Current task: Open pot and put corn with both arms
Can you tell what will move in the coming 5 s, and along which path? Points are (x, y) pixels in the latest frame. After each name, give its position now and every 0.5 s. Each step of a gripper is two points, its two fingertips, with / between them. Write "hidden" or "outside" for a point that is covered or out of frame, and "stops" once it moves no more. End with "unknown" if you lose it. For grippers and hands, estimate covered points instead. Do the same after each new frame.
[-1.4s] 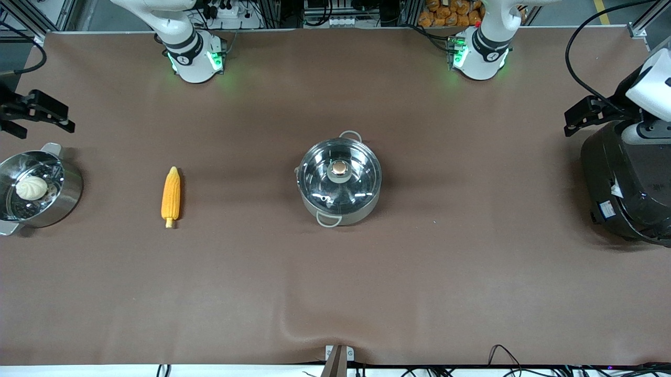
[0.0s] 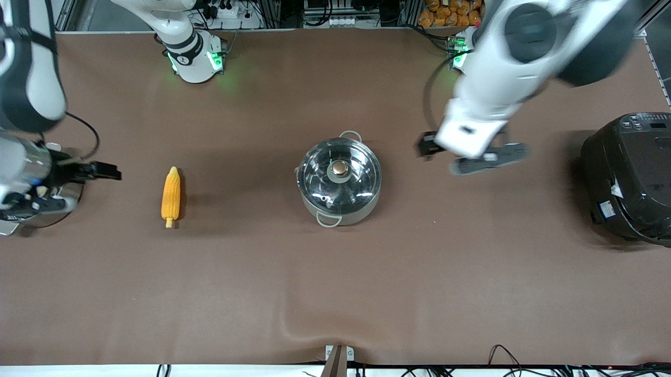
yellow corn cob: (171, 197) (171, 197) (171, 197) (171, 197) (171, 197) (172, 195) (173, 192) (174, 190) (223, 178) (279, 168) (305, 172)
glass pot lid with knob: (340, 174) (340, 174) (340, 174) (340, 174) (340, 174) (349, 174) (360, 174) (371, 174) (429, 187) (486, 201) (490, 207)
robot's left gripper: (423, 158)/(461, 148) (349, 174)/(381, 159) (327, 176)/(355, 160) (327, 173)/(354, 158) (329, 175)/(355, 160) (333, 175)/(352, 164) (333, 176)/(347, 167) (352, 174)/(367, 164) (433, 184)/(450, 175) (490, 209)/(507, 203) (489, 213)/(505, 209)
robot's right gripper: (87, 180)/(120, 177) (124, 191)/(153, 188) (146, 196)/(173, 192) (155, 203)/(181, 198) (153, 201)/(179, 197) (162, 200)/(175, 198) (160, 197)/(170, 195) (162, 193)/(174, 192) (207, 185)/(219, 185) (283, 163)/(296, 162) (312, 169)/(325, 168)

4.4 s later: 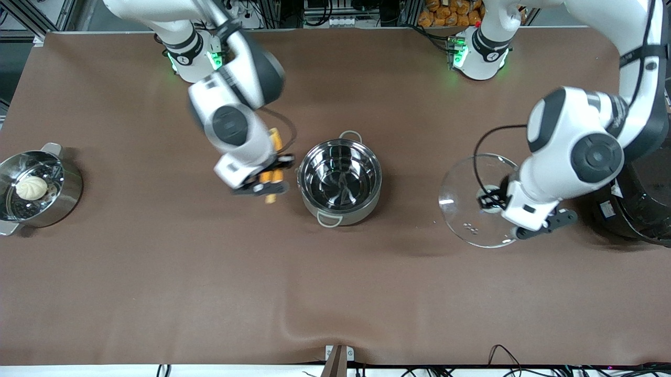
yellow corn cob: (273, 167) (299, 171) (325, 175) (329, 177) (332, 176) stops
glass pot lid with knob: (485, 200) (489, 206) (493, 212) stops
robot's left gripper: (485, 205)/(502, 199) (490, 214)/(506, 210) (492, 213)/(507, 210) (493, 217)/(513, 212) (544, 231)/(576, 221) (562, 202)/(600, 192) (564, 178)/(605, 169) (555, 167)/(596, 159) stops
robot's right gripper: (268, 168)/(281, 167) (309, 165)/(321, 164) (319, 174)/(331, 173) (319, 178)/(331, 177) (322, 177)/(335, 176) (326, 175)/(338, 173) (320, 177)/(342, 175) (315, 180)/(345, 177) (259, 200)/(292, 196) (148, 214)/(183, 207) (77, 191)/(116, 187)

